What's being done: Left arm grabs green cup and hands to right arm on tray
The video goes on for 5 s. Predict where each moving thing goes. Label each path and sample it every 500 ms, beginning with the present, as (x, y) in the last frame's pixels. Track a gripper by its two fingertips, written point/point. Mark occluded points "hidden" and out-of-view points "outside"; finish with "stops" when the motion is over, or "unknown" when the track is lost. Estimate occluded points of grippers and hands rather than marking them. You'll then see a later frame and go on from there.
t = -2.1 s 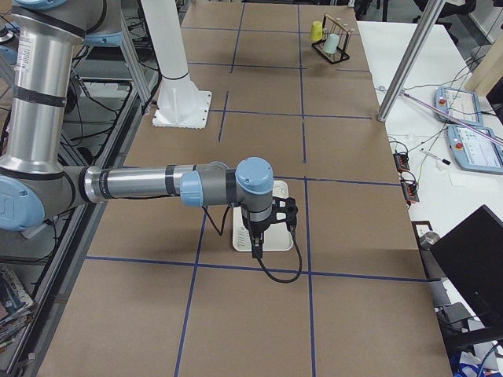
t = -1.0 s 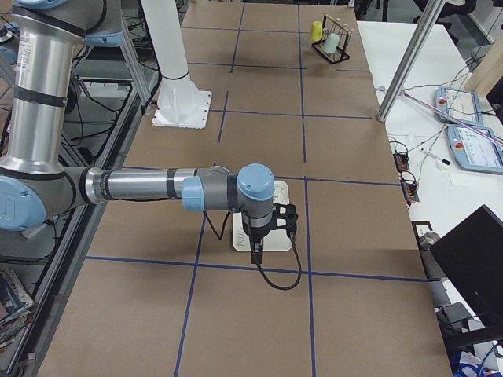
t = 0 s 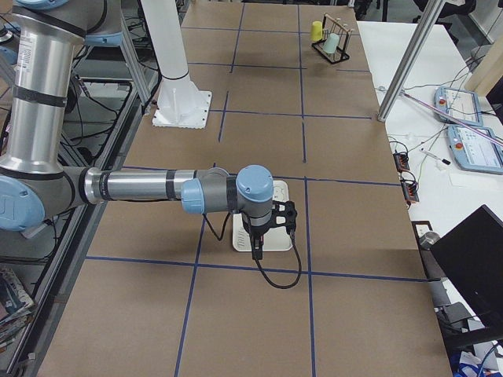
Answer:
pale green cup: (331, 43) (331, 43) (331, 43) (331, 43) (331, 43) (331, 43) (331, 43) (331, 43) (331, 41) (331, 36) (331, 31)
robot's left gripper: (286, 4)/(283, 7) (303, 5)/(302, 10) (316, 14)/(315, 22) (326, 23)/(326, 30) (330, 32)/(330, 41) (329, 36)/(330, 45) (329, 37)/(329, 46) (330, 38)/(330, 47) (331, 39)/(332, 48) (332, 41)/(332, 48) (332, 32)/(333, 37)

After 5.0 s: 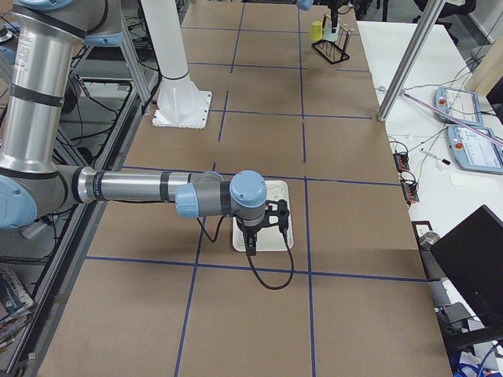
pale green cup: (331, 31) (329, 23) (315, 35) (294, 60) (281, 72) (273, 70) (266, 66) (260, 63) (255, 60) (252, 59) (250, 58)
robot's left gripper: (332, 30)/(333, 36) (329, 19)/(330, 25) (313, 33)/(315, 38) (292, 61)/(295, 63) (281, 74)/(284, 72) (269, 75)/(274, 68) (263, 69)/(269, 60) (258, 64)/(264, 53) (251, 63)/(258, 52) (248, 63)/(255, 52) (246, 63)/(253, 52)
robot's right gripper: (251, 222)/(251, 249) (250, 221)/(251, 248) (251, 206)/(254, 232) (257, 184)/(263, 208) (269, 133)/(270, 155) (268, 89)/(263, 110) (259, 66)/(252, 87) (258, 50)/(250, 70) (256, 47)/(249, 67) (253, 44)/(246, 64) (251, 42)/(245, 60)

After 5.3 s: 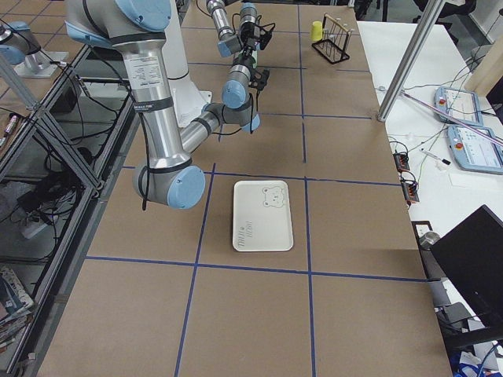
pale green cup: (249, 57) (248, 60) (247, 63) (259, 79) (286, 109) (288, 140) (283, 171) (278, 201) (272, 208) (266, 206) (264, 206)
robot's left gripper: (244, 62)/(251, 51) (243, 62)/(250, 51) (244, 63)/(254, 47) (248, 65)/(257, 49) (251, 66)/(260, 51) (264, 77)/(271, 66) (275, 76)/(279, 73) (281, 61)/(283, 64) (286, 47)/(287, 54) (284, 37)/(283, 46) (283, 37)/(283, 45)
robot's right gripper: (251, 44)/(245, 58) (248, 51)/(247, 53) (247, 56)/(247, 57) (258, 69)/(257, 69) (290, 109)/(290, 110) (306, 156)/(306, 156) (295, 189)/(295, 189) (278, 207)/(278, 208) (271, 200)/(271, 201) (263, 198)/(263, 199) (261, 196)/(261, 197)

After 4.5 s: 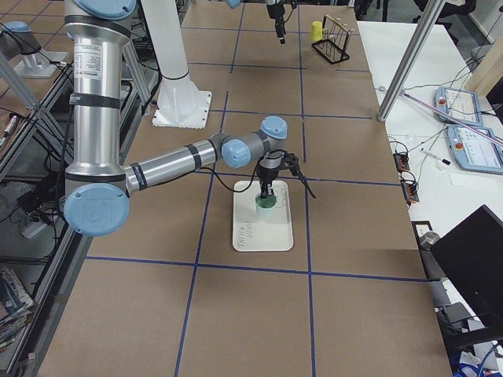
robot's left gripper: (284, 37)/(283, 46) (283, 37)/(283, 45) (283, 38)/(282, 46) (283, 38)/(282, 46) (283, 37)/(282, 45) (280, 30)/(276, 39) (274, 8)/(268, 16) outside/(269, 3) outside stops
robot's right gripper: (263, 198)/(263, 199) (261, 196)/(261, 197) (262, 198)/(262, 199) (262, 193)/(265, 201) (268, 170)/(273, 188) (266, 174)/(267, 195) (254, 197)/(254, 222) (245, 210)/(245, 236) (242, 214)/(241, 240) (240, 222)/(238, 248) (239, 224)/(237, 251)

